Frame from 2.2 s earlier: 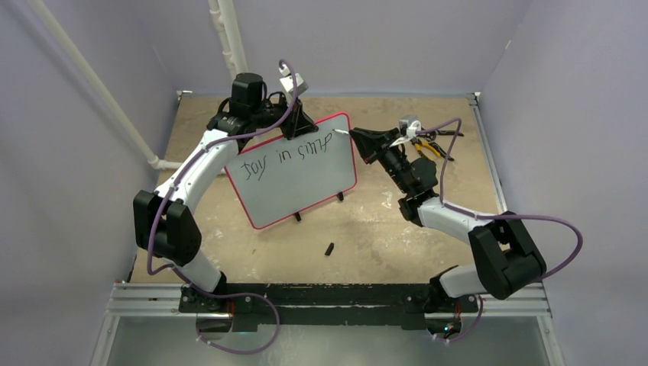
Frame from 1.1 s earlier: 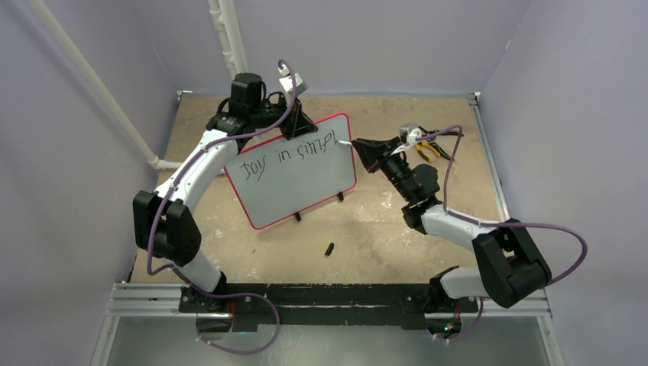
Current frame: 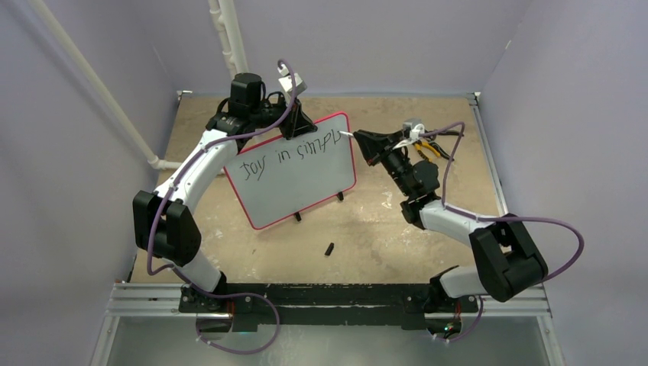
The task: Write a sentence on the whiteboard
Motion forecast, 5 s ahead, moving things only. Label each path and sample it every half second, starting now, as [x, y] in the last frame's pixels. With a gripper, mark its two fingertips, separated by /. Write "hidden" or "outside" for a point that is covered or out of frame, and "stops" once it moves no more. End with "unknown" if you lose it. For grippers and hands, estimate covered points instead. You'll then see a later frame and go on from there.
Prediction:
white marker: [355, 135] [354, 143] [356, 144] [359, 147] [368, 140] [373, 144] [377, 148] [377, 152] [364, 160] [329, 172] [282, 191]
robot's left gripper: [316, 127]/[317, 128] [316, 127]/[317, 128] [316, 127]/[317, 128] [316, 127]/[317, 128] [316, 125]/[317, 127] [321, 123]/[322, 124] [320, 116]/[326, 122] [292, 103]/[308, 116] [235, 129]/[260, 134] [220, 151]/[248, 156] [228, 162]/[248, 165]
robot's right gripper: [356, 131]/[357, 130] [354, 138]/[355, 137] [356, 143]/[357, 143] [360, 141]/[361, 141] [369, 135]/[370, 135] [377, 141]/[378, 140] [379, 143]/[380, 142] [379, 149]/[380, 148] [371, 155]/[372, 154] [327, 170]/[328, 169] [279, 188]/[279, 187]

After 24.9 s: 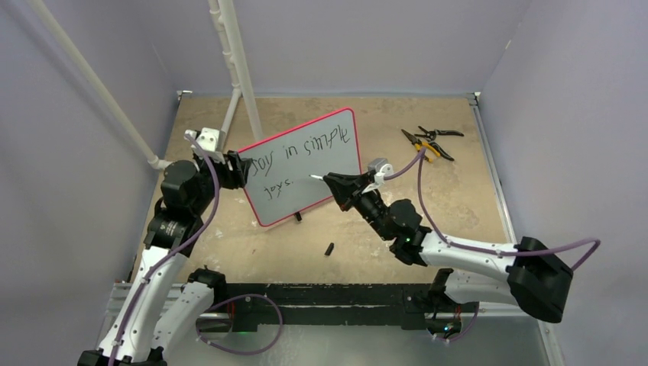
white marker: [326, 179] [373, 187] [378, 193] [380, 193] [379, 193] [379, 193] [378, 194] [376, 195] [361, 214] [345, 235] [343, 240]
robot's left gripper: [233, 155]/[250, 159] [285, 168]/[296, 172] [337, 225]/[348, 234] [332, 237]/[345, 245] [327, 245]/[336, 250] [332, 246]/[335, 248] [324, 246]/[331, 250] [326, 250]/[329, 252] [315, 252]/[316, 253] [321, 252]/[322, 253] [322, 253]/[323, 254]
robot's right gripper: [326, 174]/[327, 173] [371, 181]/[372, 181] [378, 188]/[379, 188] [379, 188]/[380, 188] [378, 189]/[379, 189] [378, 189]/[379, 188] [378, 189]/[379, 189] [377, 190]/[378, 189] [358, 207]/[358, 206] [342, 230]/[343, 229] [340, 235]/[340, 234]

